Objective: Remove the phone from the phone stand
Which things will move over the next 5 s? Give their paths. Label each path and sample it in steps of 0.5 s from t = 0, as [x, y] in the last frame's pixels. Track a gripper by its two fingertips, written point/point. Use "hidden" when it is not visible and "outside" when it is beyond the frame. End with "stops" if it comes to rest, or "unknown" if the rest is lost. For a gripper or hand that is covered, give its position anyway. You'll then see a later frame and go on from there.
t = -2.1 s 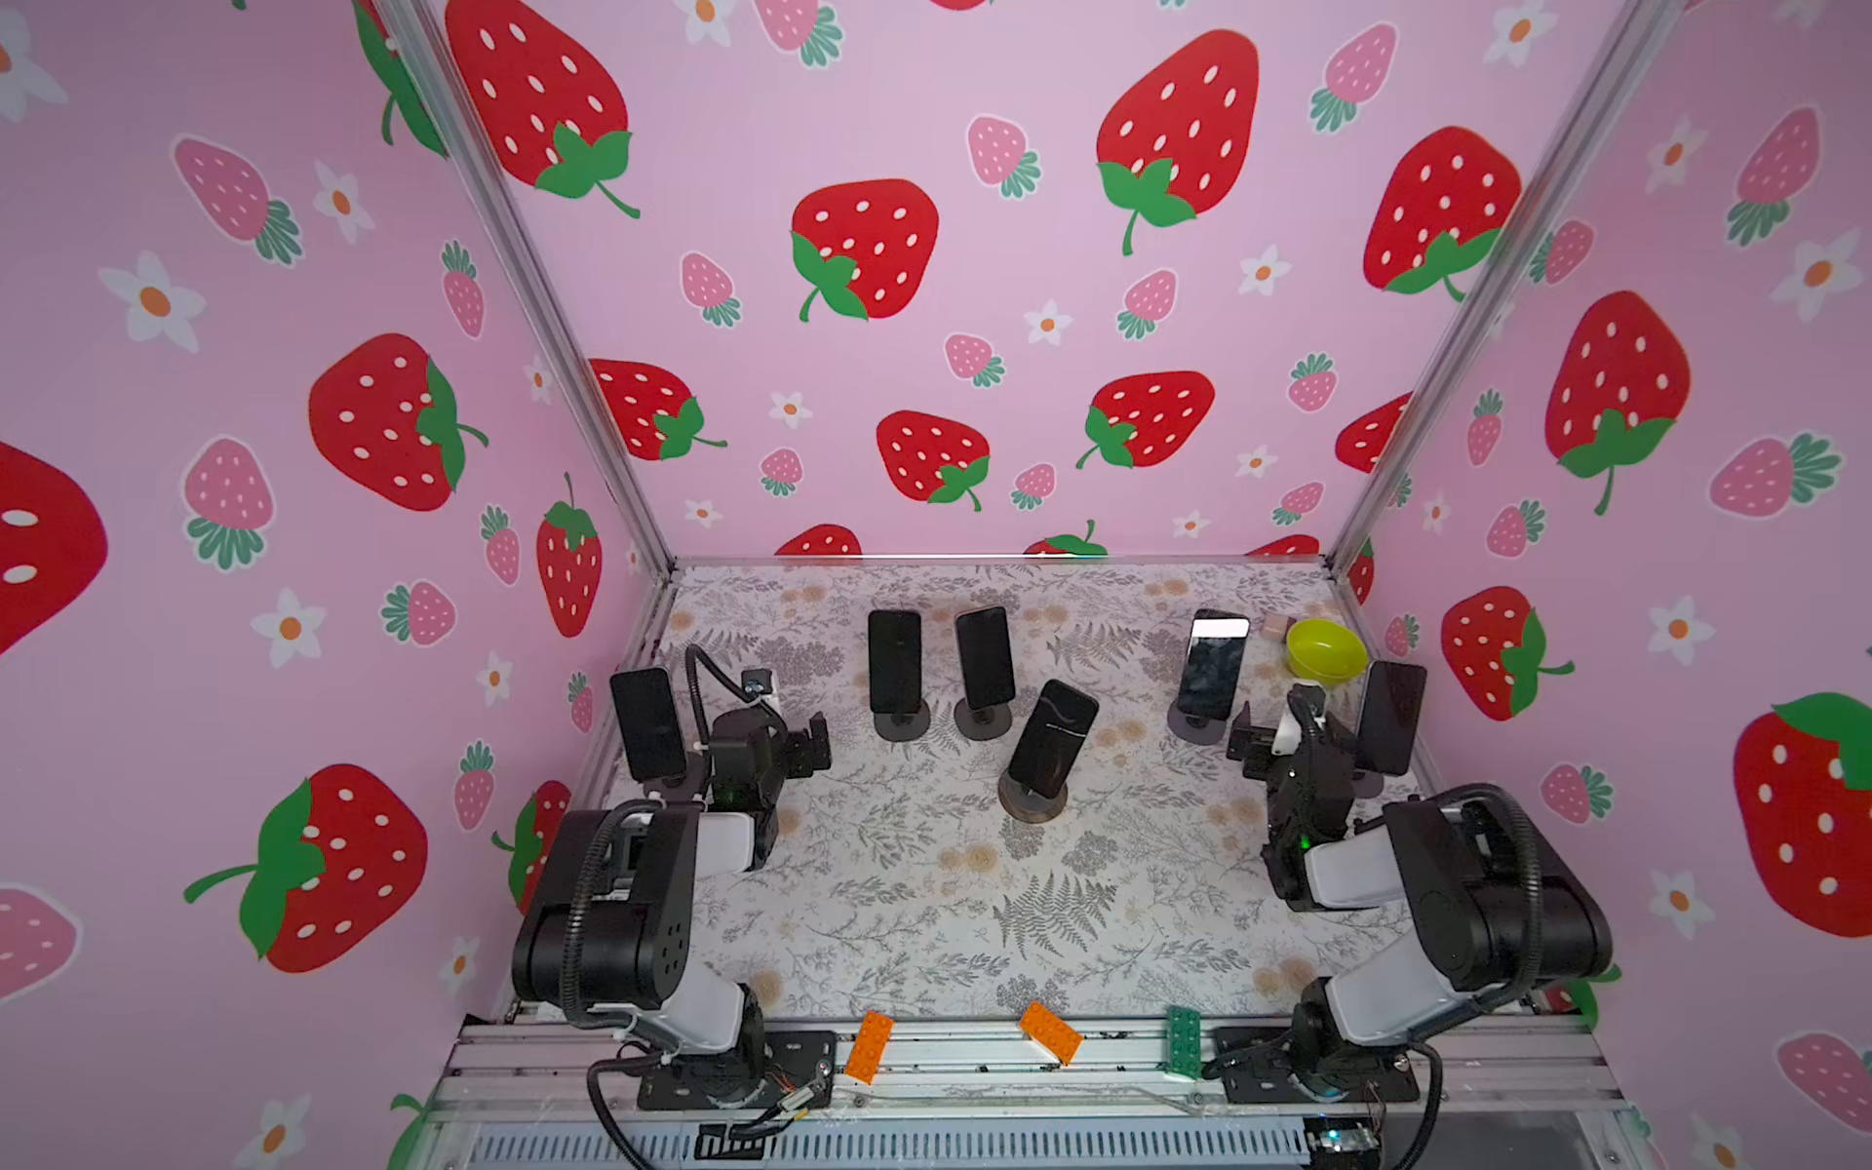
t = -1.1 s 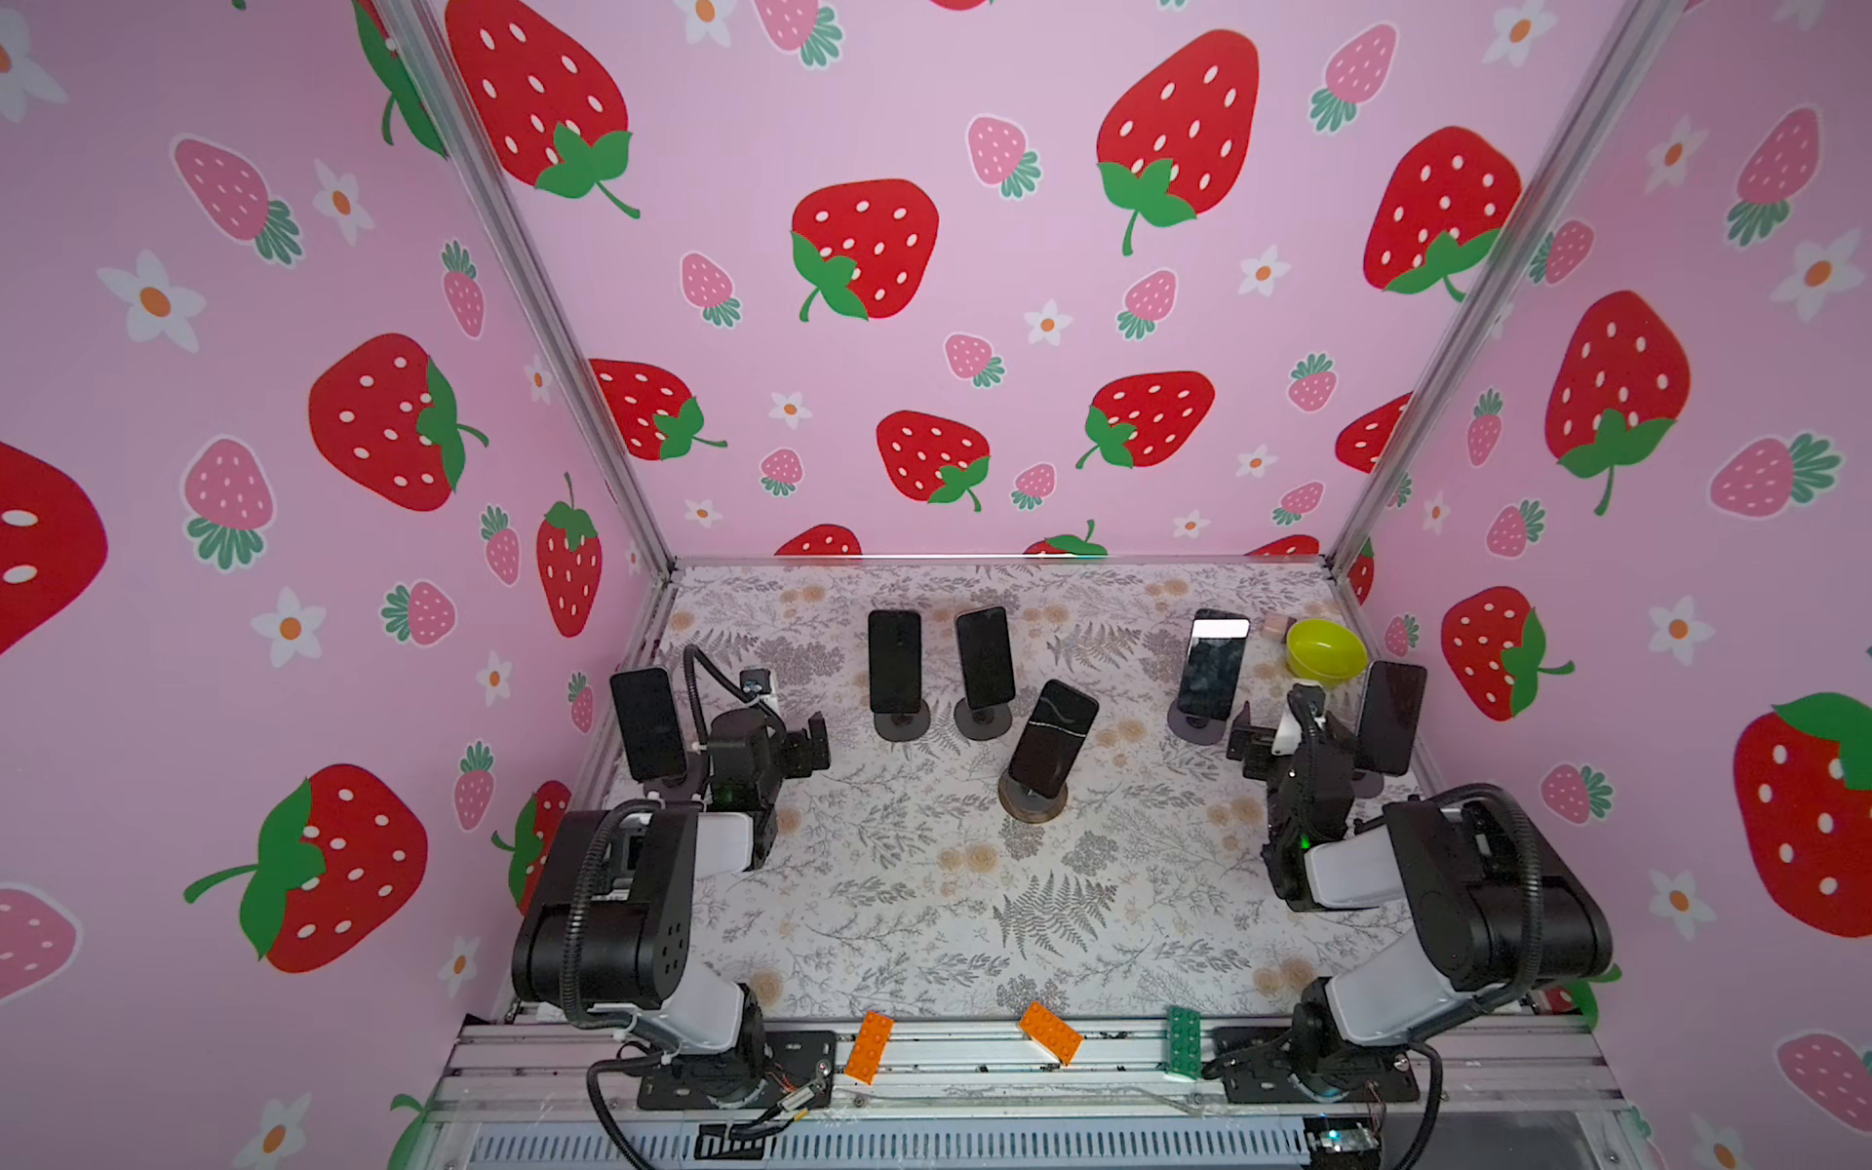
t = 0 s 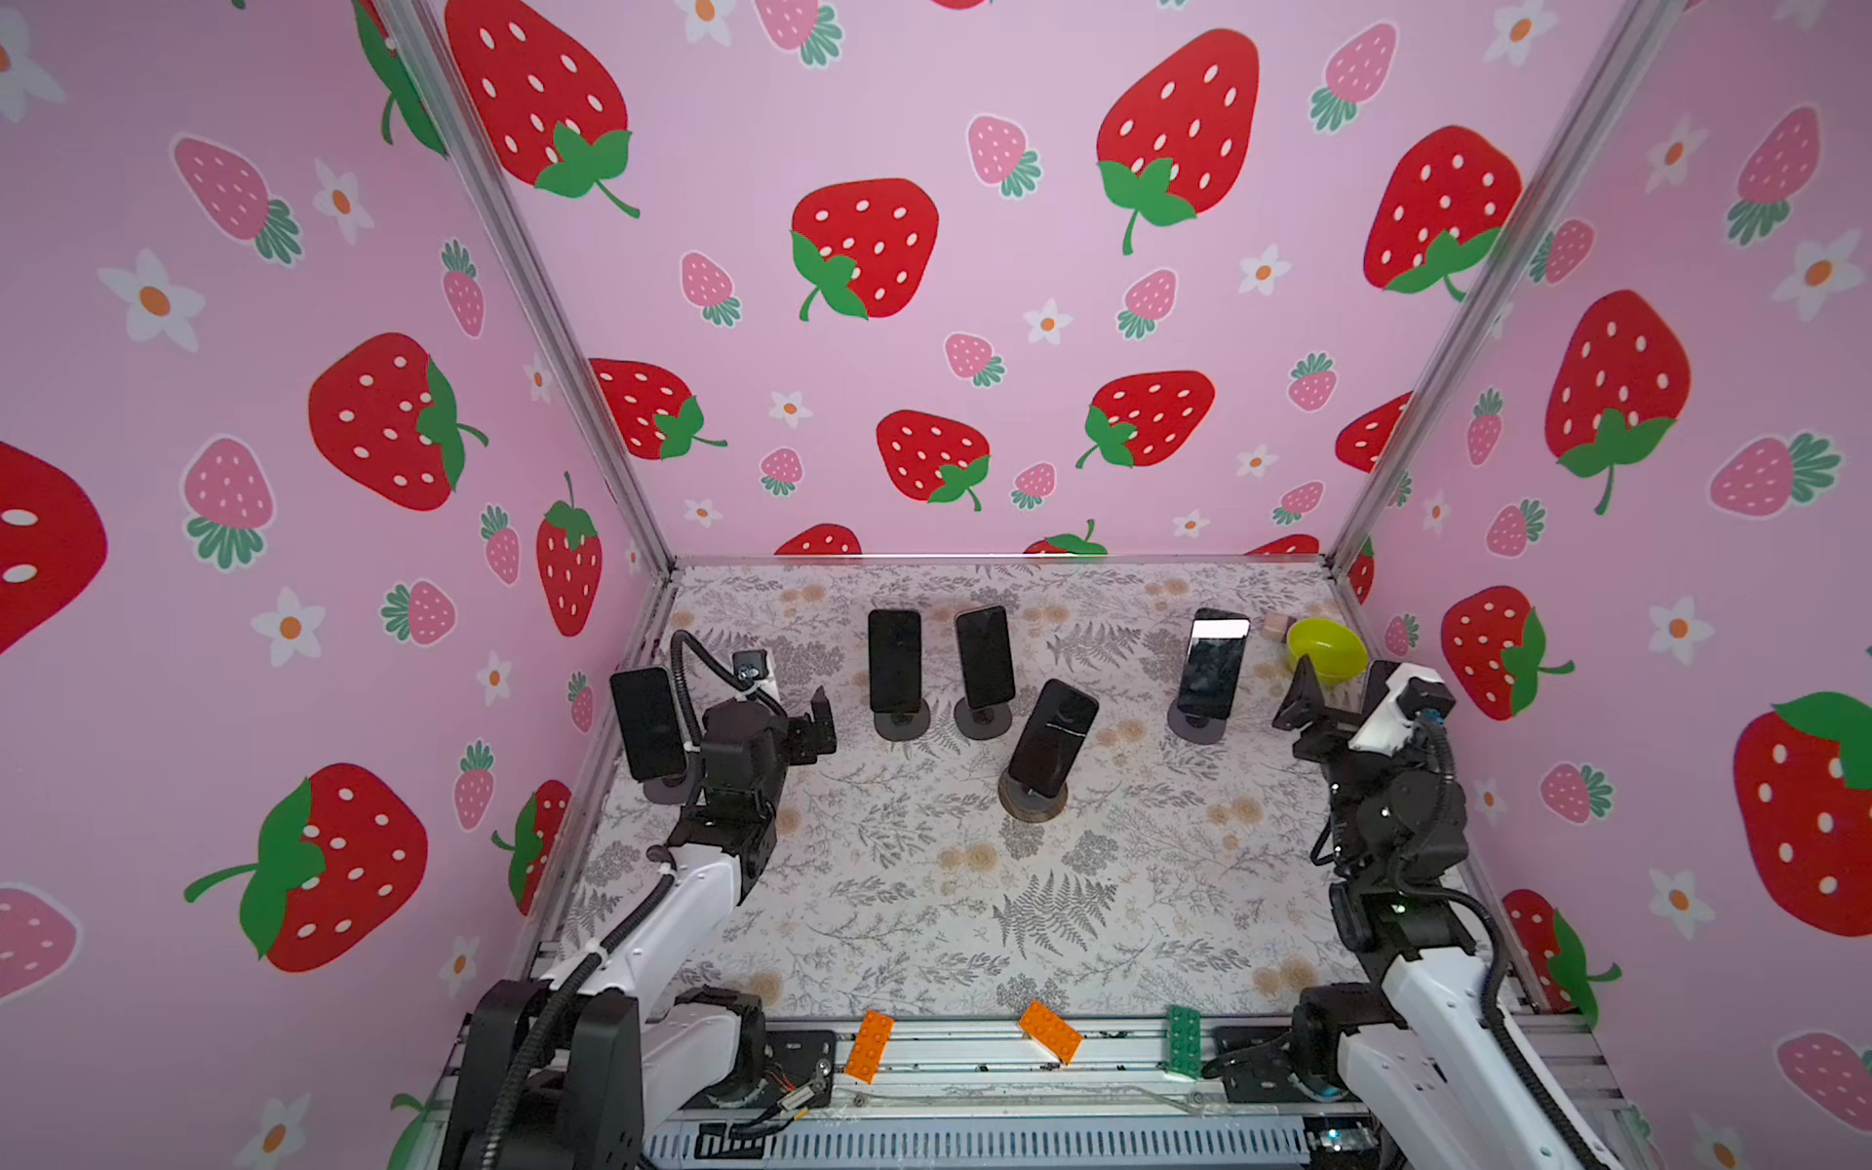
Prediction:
black phone: [1389, 717] hidden [1389, 717] [1389, 717] [1389, 717] [1389, 717] [1388, 717] [1384, 717] [1386, 713] [1374, 695] [1277, 651]
robot's left gripper: [746, 697]/[820, 693] [790, 676]/[865, 676] [788, 696]/[860, 680] [790, 722]/[862, 702] [858, 712]/[929, 701] [864, 706]/[934, 694] [864, 707]/[934, 694] [864, 707]/[934, 693] [861, 703]/[931, 689] [852, 705]/[923, 690] [839, 713]/[911, 698]
robot's right gripper: [1302, 660]/[1383, 680] [1330, 607]/[1406, 649] [1295, 602]/[1377, 619] [1342, 610]/[1427, 620] [1378, 630]/[1460, 646] [1357, 652]/[1435, 668] [1335, 693]/[1406, 709] [1342, 705]/[1403, 718] [1349, 707]/[1404, 718] [1347, 685]/[1403, 695] [1246, 640]/[1299, 636]

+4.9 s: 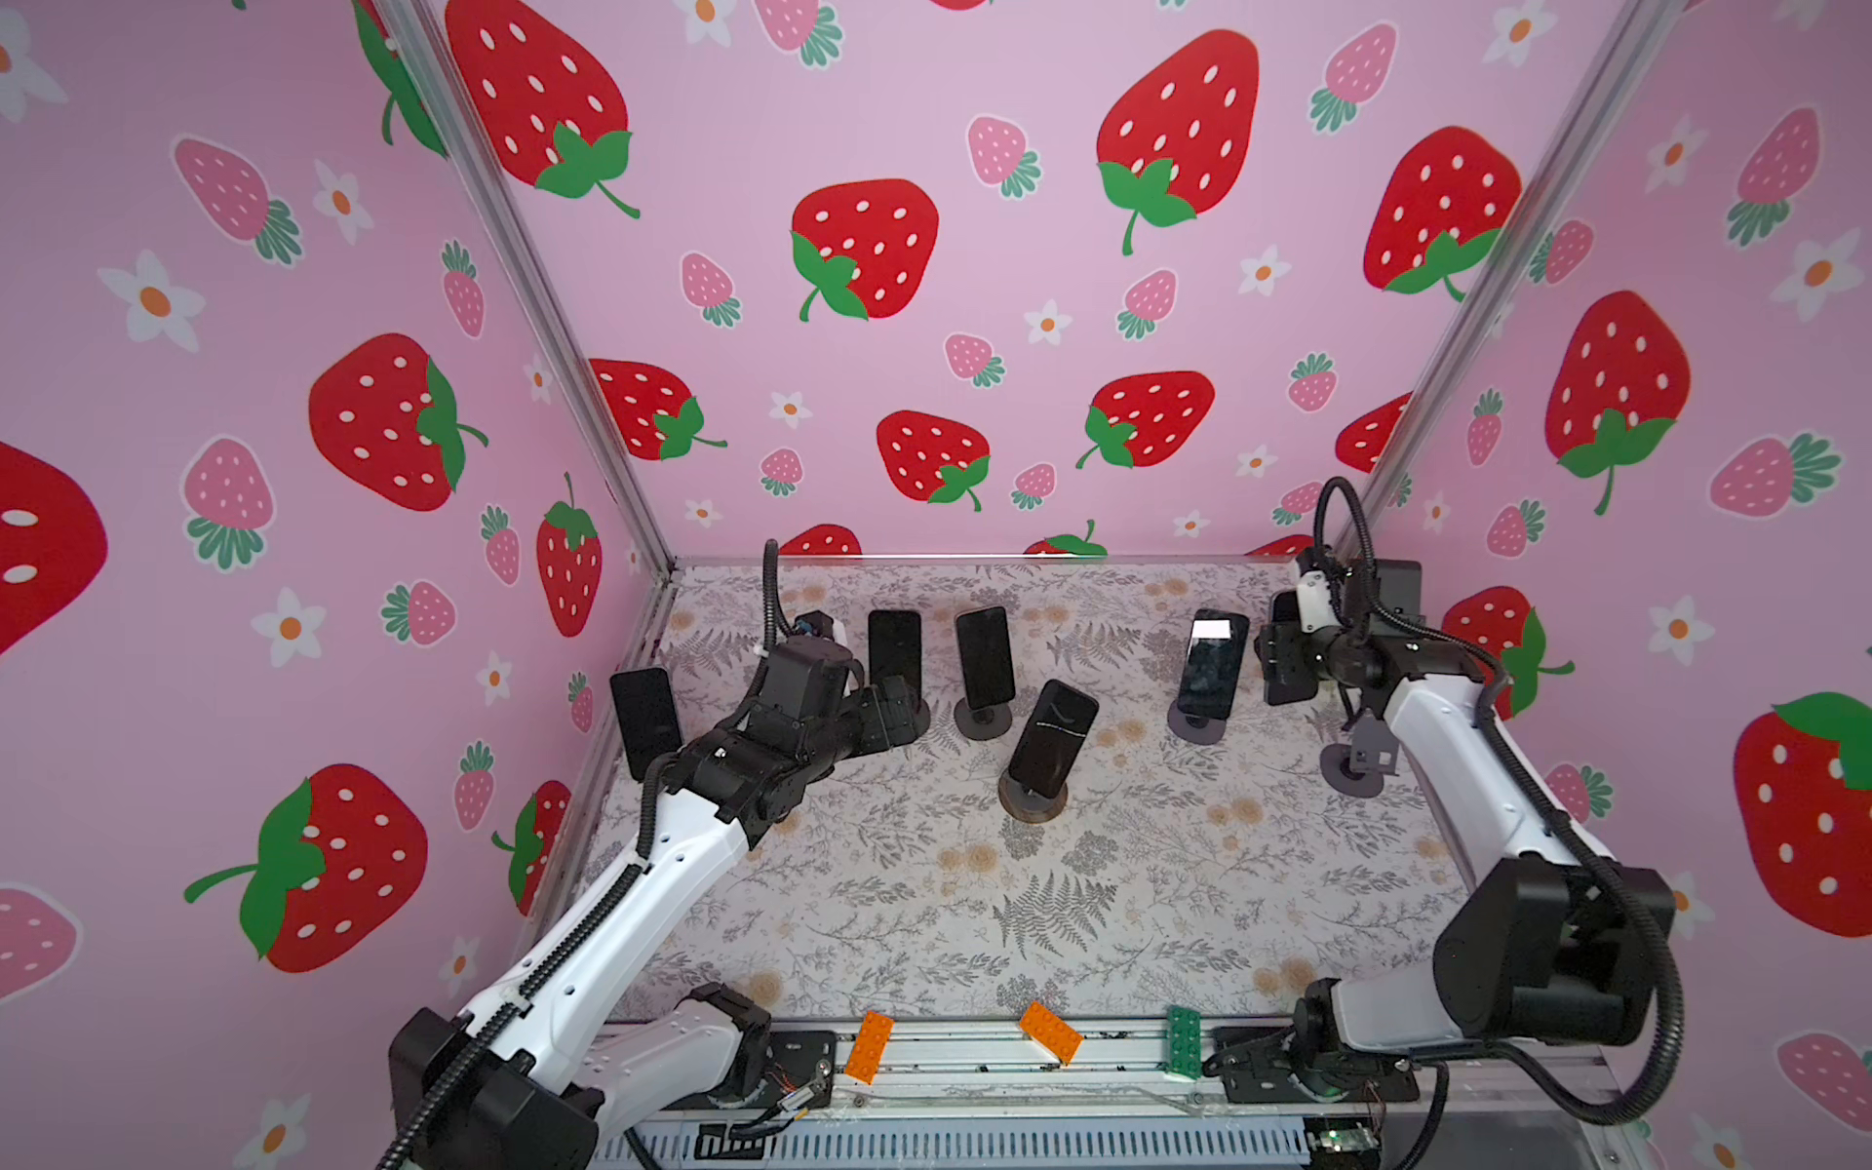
black phone: [1293, 646] [1176, 679] [1128, 741] [1061, 812] [1001, 882] [989, 892] [983, 892] [974, 889] stops
robot's left gripper: [843, 712]/[914, 697] [820, 714]/[894, 699] [819, 709]/[892, 693] [817, 717]/[887, 697] [798, 754]/[865, 726] [772, 775]/[838, 742] [774, 787]/[837, 752] [786, 811]/[845, 772] [864, 861]/[911, 817] [867, 893]/[913, 851] [853, 882]/[896, 835]
robot's right gripper: [1259, 643]/[1313, 641] [1133, 681]/[1180, 662] [1093, 757]/[1136, 725] [1012, 842]/[1044, 798] [974, 907]/[1001, 862] [966, 923]/[993, 875] [957, 922]/[982, 877] stops

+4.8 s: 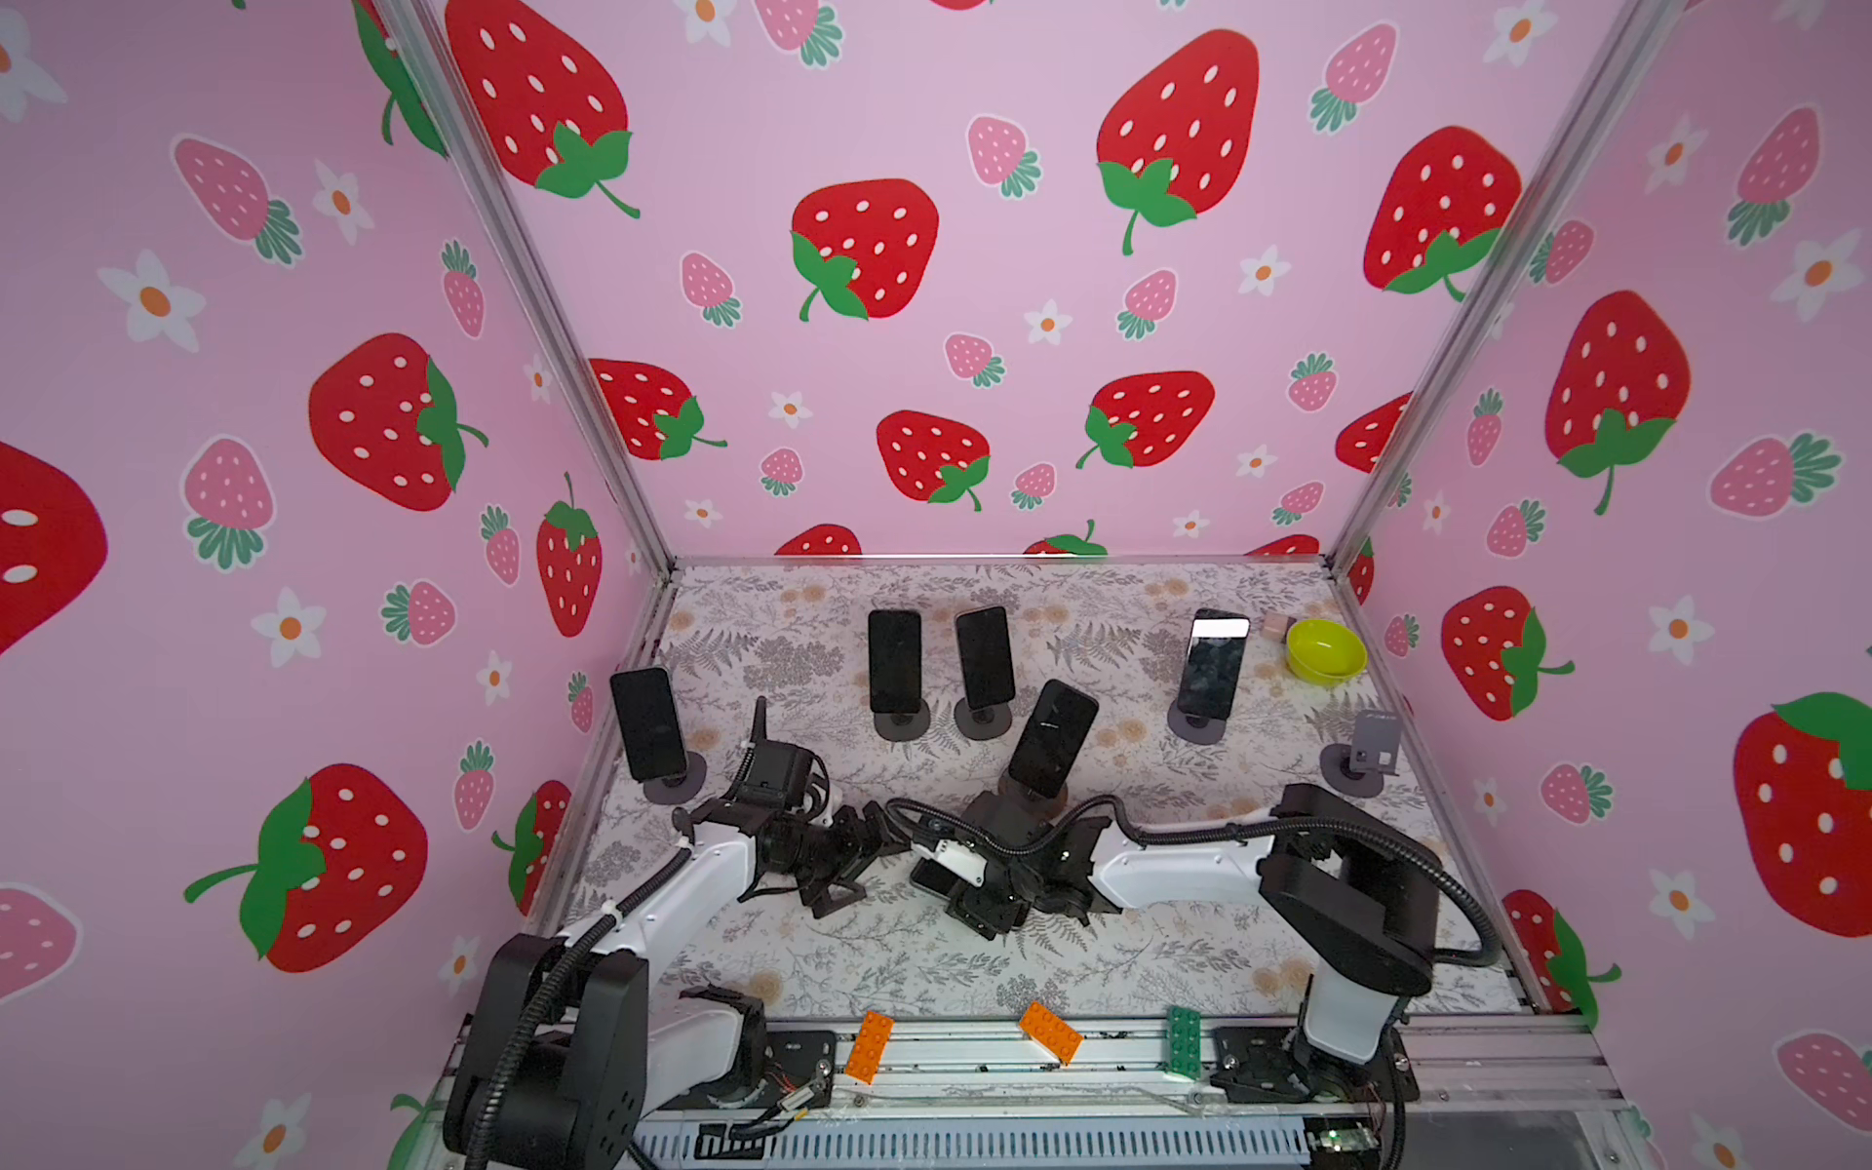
black phone: [968, 892] [963, 892] [959, 892] [959, 889] [959, 886] [959, 886] [954, 883] [945, 885] [930, 886] stops
robot's left gripper: [867, 890]/[911, 846] [828, 851]/[869, 802] [819, 853]/[862, 804] [816, 865]/[858, 815] [813, 866]/[855, 815] [811, 865]/[853, 813] [825, 871]/[865, 820] [864, 899]/[906, 849] [877, 883]/[915, 832] [839, 867]/[876, 813] [791, 837]/[835, 787]
robot's right gripper: [948, 916]/[971, 871] [943, 915]/[967, 868] [939, 914]/[966, 865] [947, 921]/[979, 869] [985, 935]/[1016, 882] [969, 924]/[1003, 879] [960, 929]/[998, 880] [983, 949]/[1011, 893] [962, 969]/[983, 916] [945, 966]/[965, 906] [972, 943]/[976, 868]

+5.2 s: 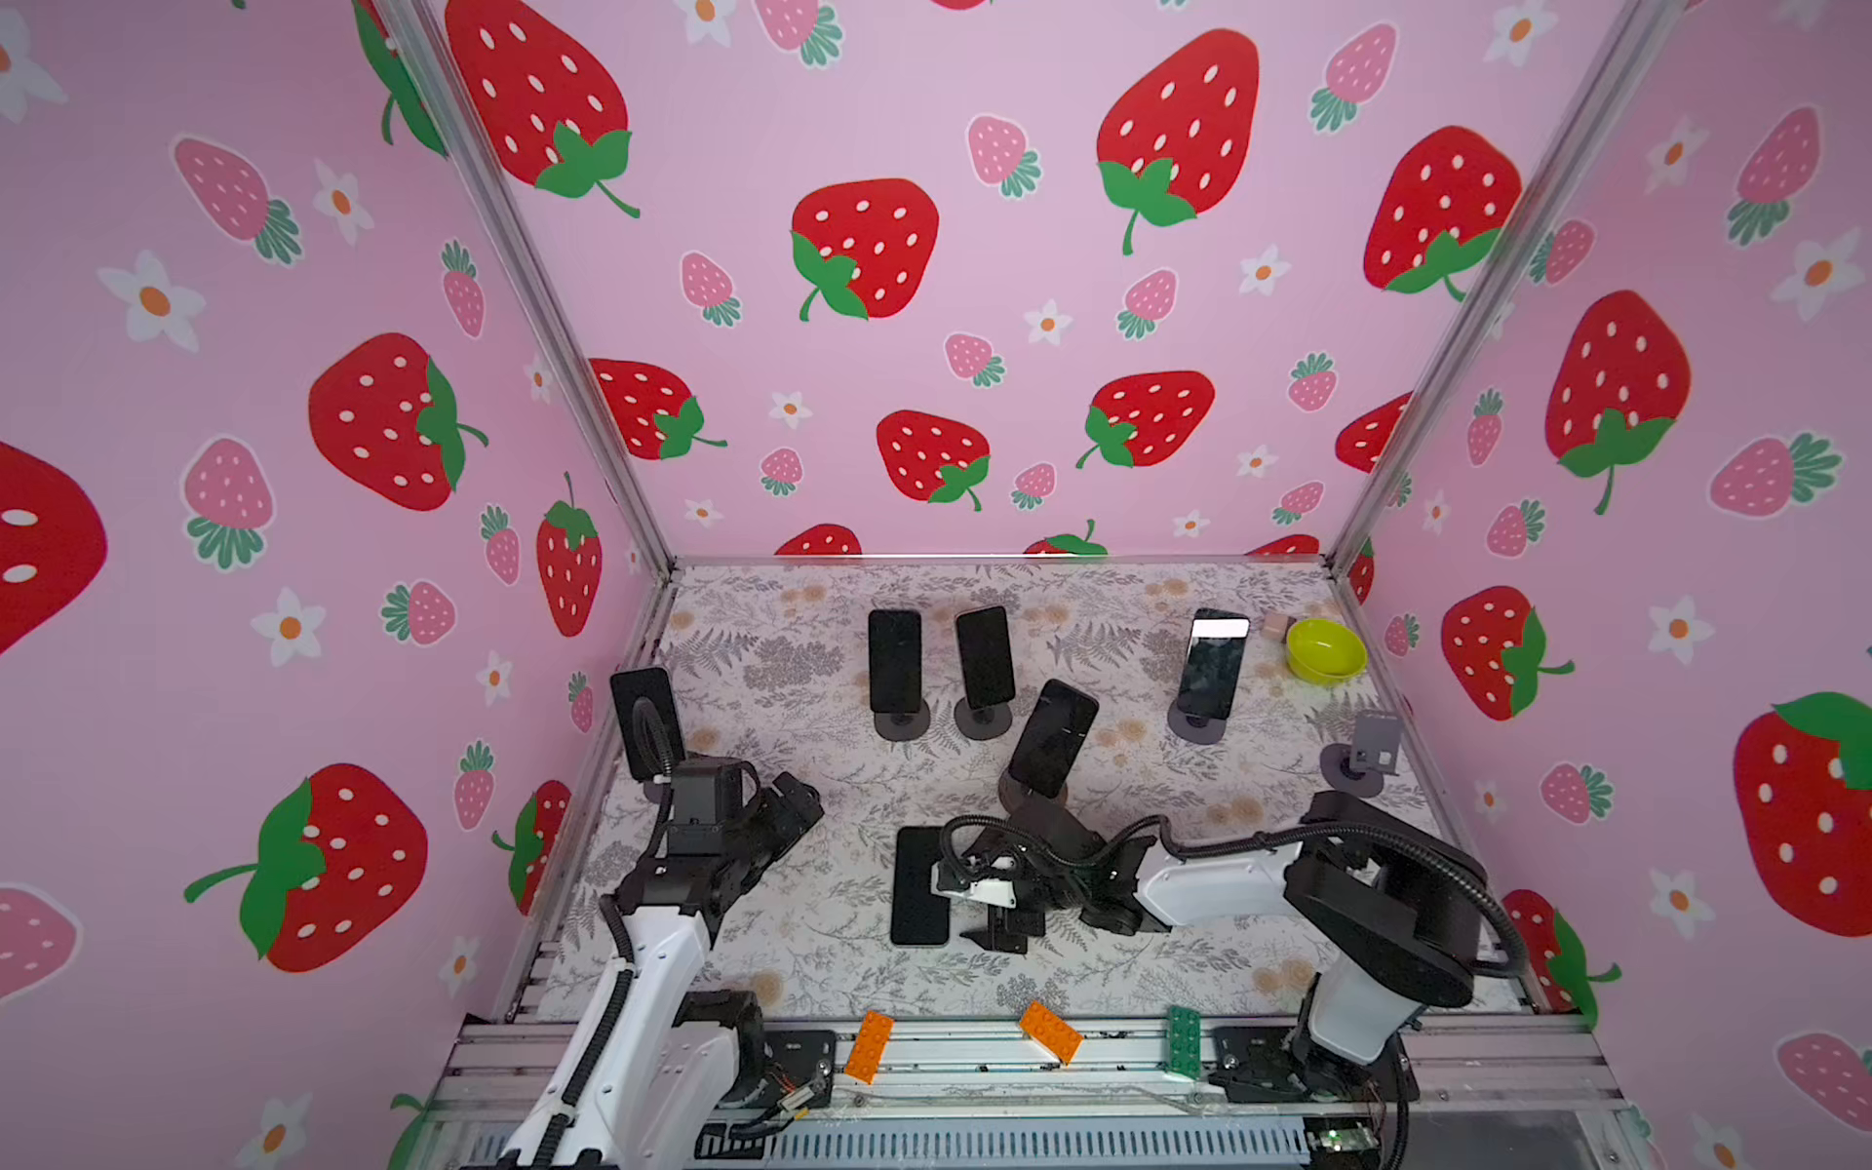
robot's left gripper: [767, 841]/[814, 794] [761, 844]/[811, 795] [768, 822]/[816, 774] [787, 714]/[841, 676] [865, 672]/[941, 669] [963, 687]/[1036, 712] [942, 668]/[1019, 693] [896, 676]/[977, 689] [892, 703]/[971, 716] stops
robot's right gripper: [963, 936]/[968, 863] [943, 922]/[947, 856] [937, 922]/[942, 856] [969, 765]/[1015, 691] [1157, 646]/[1237, 641] [1225, 726]/[1297, 749] [1221, 674]/[1294, 697] [1209, 589]/[1283, 608] [1213, 582]/[1286, 604] [1203, 587]/[1273, 605] [1191, 606]/[1259, 624]

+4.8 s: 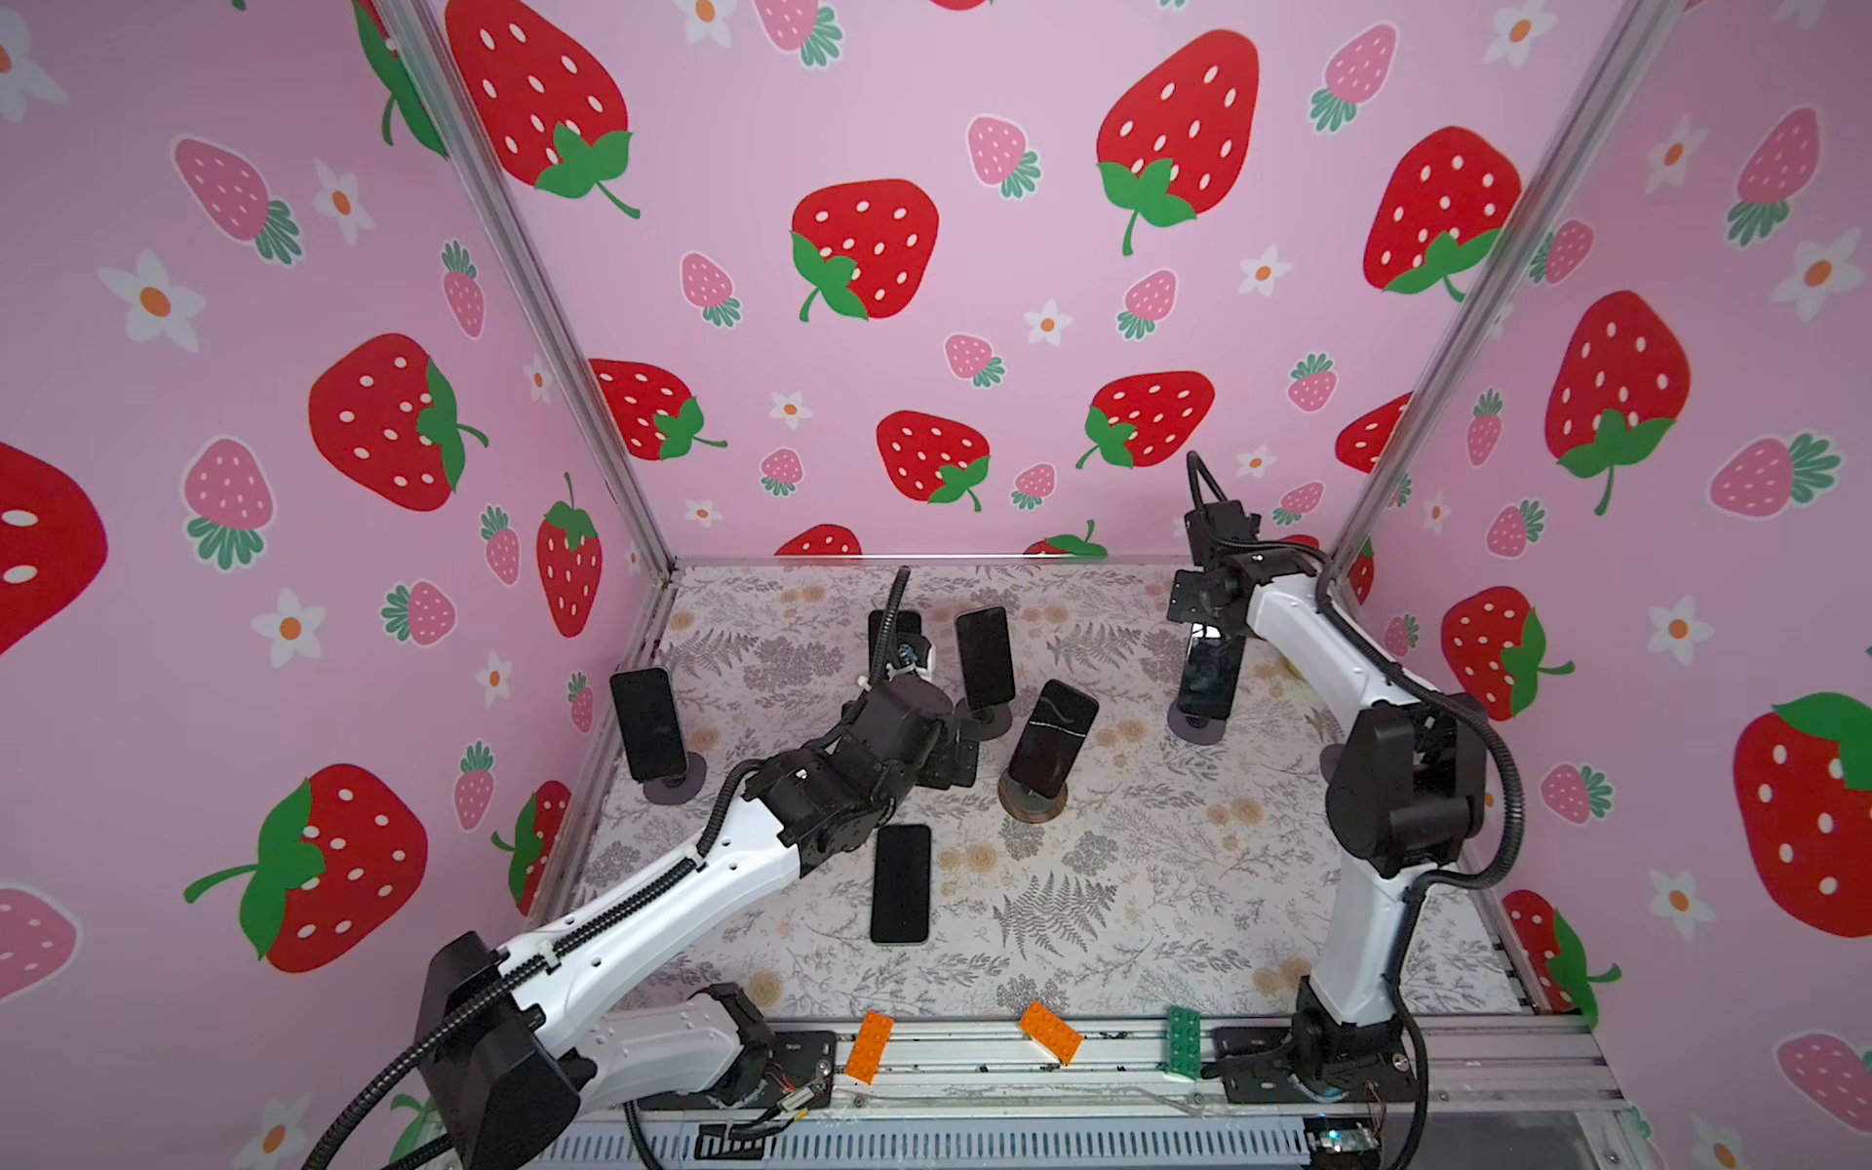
glossy black phone: [1211, 664] [1211, 664] [1216, 664] [1217, 664] [1219, 662] [1227, 638] [1147, 621] [1026, 656] [957, 756] [959, 822] [977, 866]
robot's left gripper: [892, 713]/[971, 726] [892, 713]/[971, 726] [900, 719]/[977, 733] [902, 722]/[979, 736] [905, 722]/[981, 736] [906, 722]/[982, 737] [898, 717]/[975, 730] [821, 719]/[904, 719] [736, 770]/[809, 736] [758, 776]/[828, 741] [774, 778]/[840, 742]
robot's right gripper: [1195, 602]/[1263, 620] [1183, 648]/[1244, 661] [1192, 652]/[1249, 665] [1188, 655]/[1241, 666] [1189, 656]/[1239, 667] [1200, 630]/[1253, 642] [1124, 619]/[1179, 619] [1010, 639]/[1065, 622] [908, 764]/[957, 738] [931, 835]/[981, 818] [947, 864]/[998, 854]

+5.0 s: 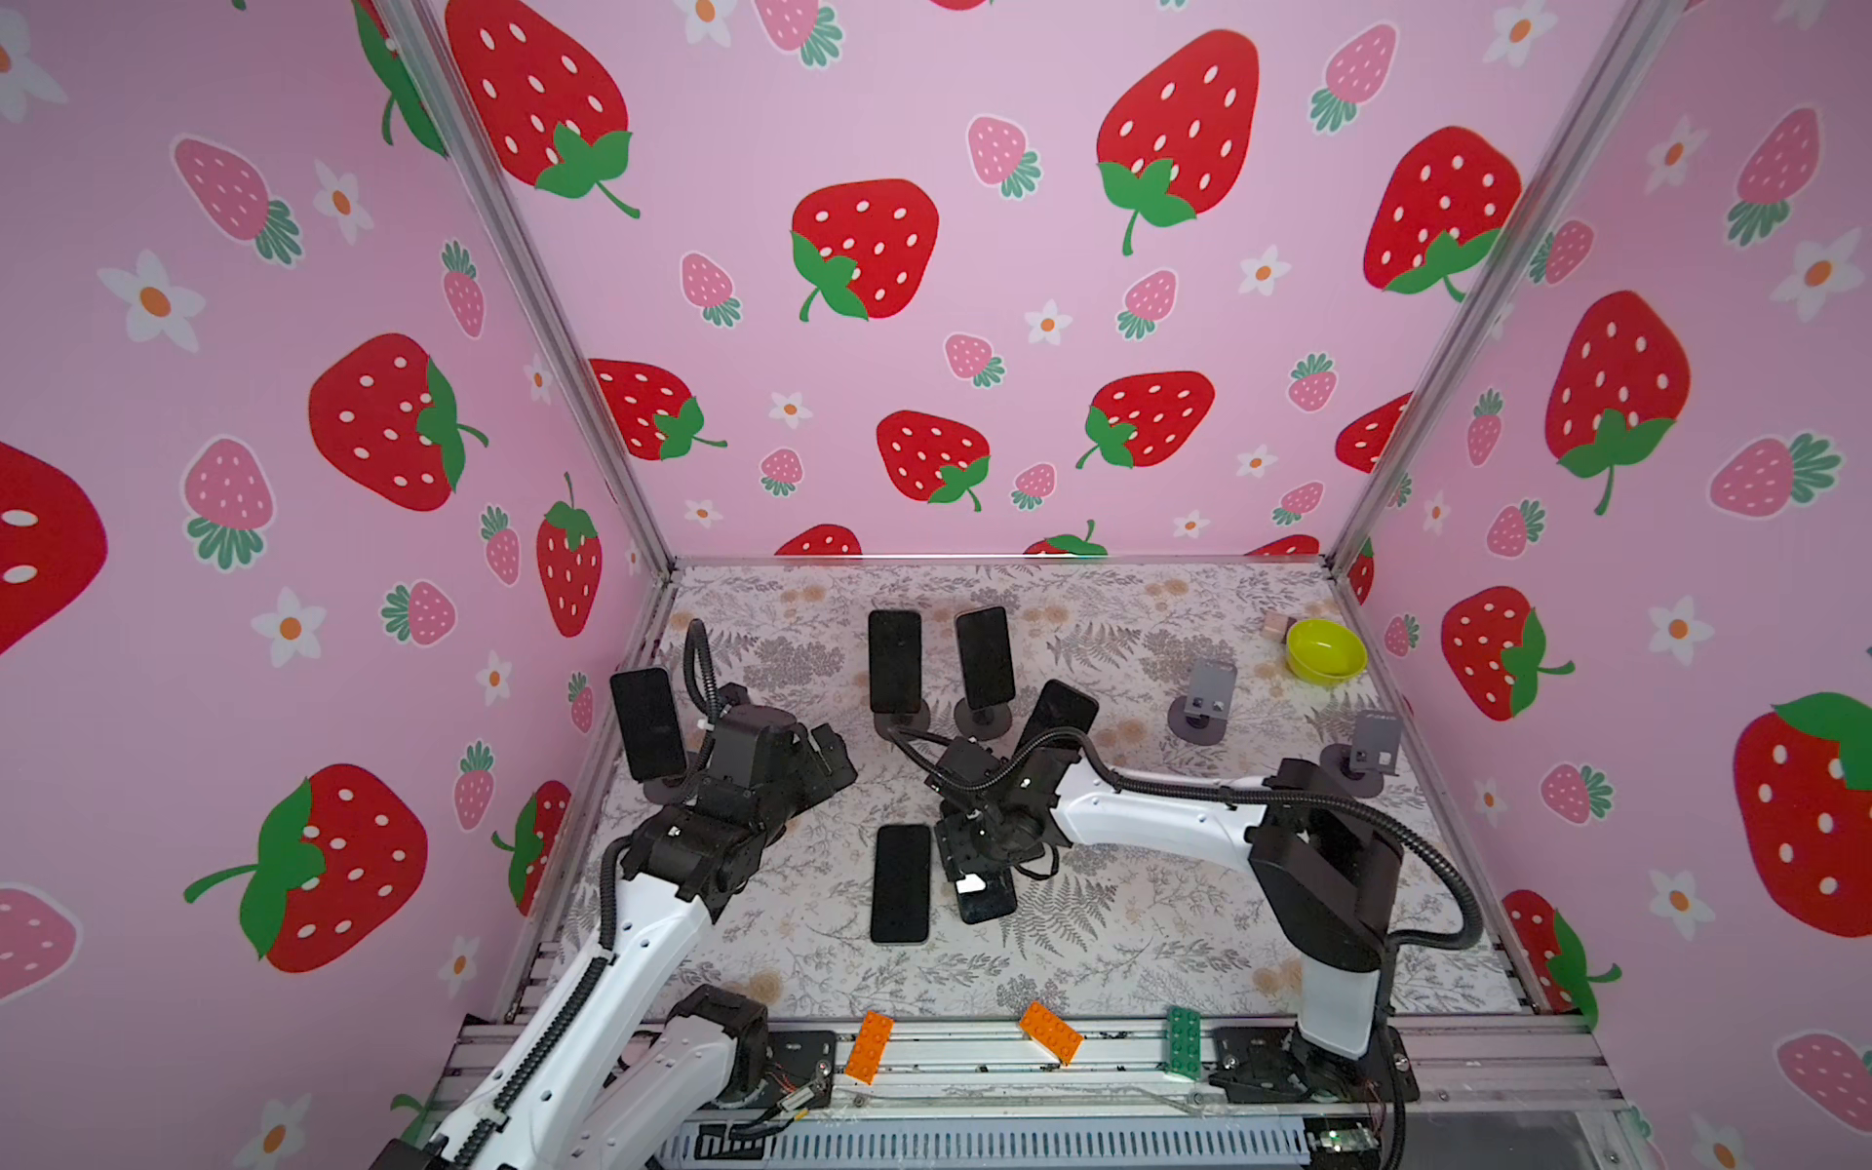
robot's left gripper: [773, 778]/[840, 742] [778, 790]/[845, 755] [779, 789]/[845, 754] [778, 789]/[844, 753] [775, 788]/[842, 753] [772, 794]/[839, 760] [771, 796]/[838, 762] [769, 797]/[837, 763] [756, 798]/[824, 764] stops

